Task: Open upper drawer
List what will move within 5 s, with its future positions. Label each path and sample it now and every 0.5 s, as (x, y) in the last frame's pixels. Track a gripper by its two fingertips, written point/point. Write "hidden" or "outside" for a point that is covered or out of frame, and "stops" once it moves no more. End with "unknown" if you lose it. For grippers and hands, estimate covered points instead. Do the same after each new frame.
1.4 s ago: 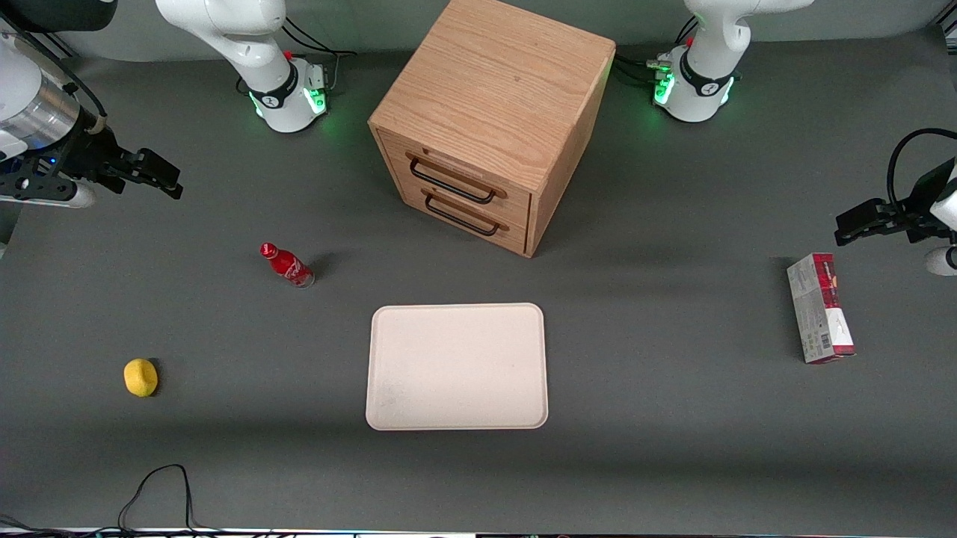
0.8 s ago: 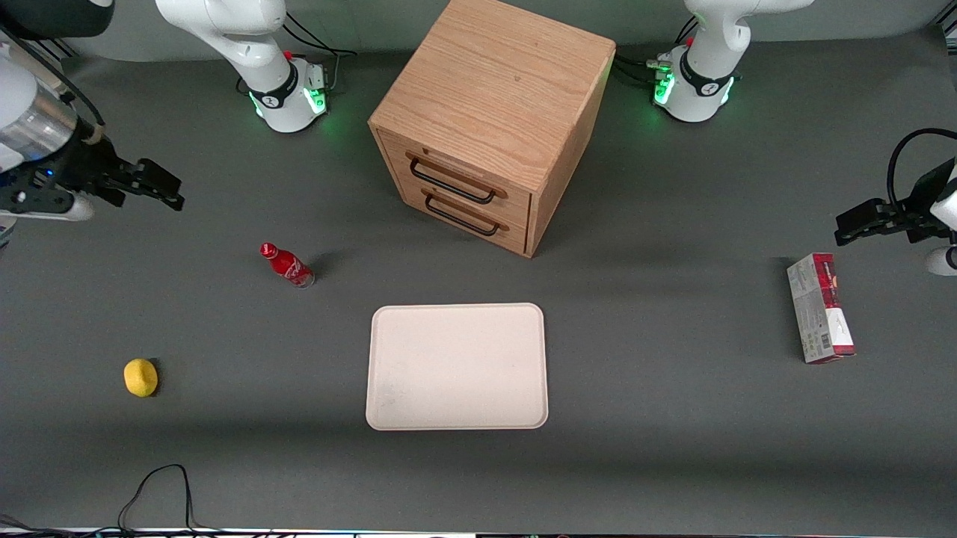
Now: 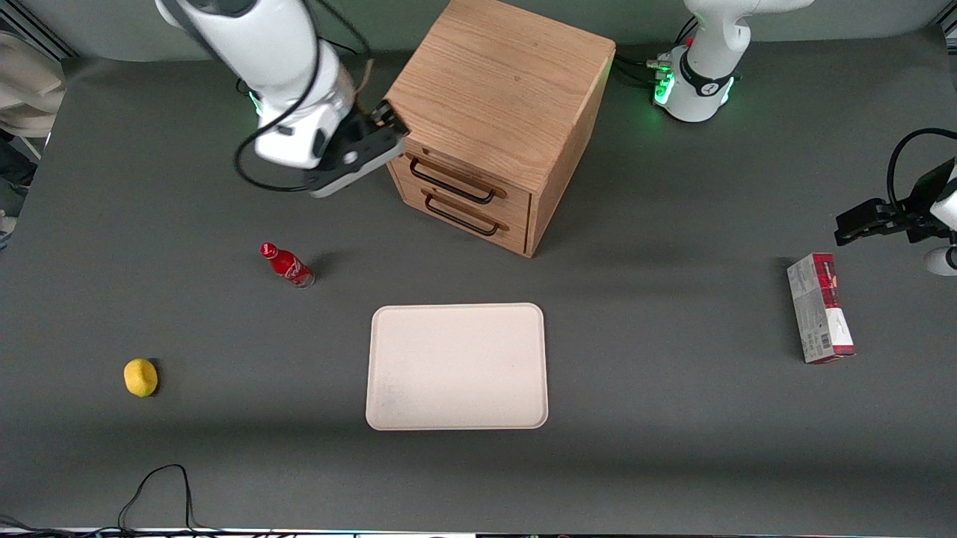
upper wooden drawer with black handle: (484, 127) (484, 127) (484, 127) (484, 127) (484, 127) (477, 140) (462, 167) (446, 196) (431, 222) (425, 232) (425, 232)
gripper: (350, 180)/(399, 150) (397, 177)/(427, 133) (407, 205)/(427, 159) (421, 213)/(440, 169) (426, 221)/(445, 178) (430, 229)/(447, 187) (409, 267)/(429, 225) (381, 305)/(404, 264) (354, 334)/(382, 294) (342, 344)/(372, 302) (229, 325)/(274, 289)

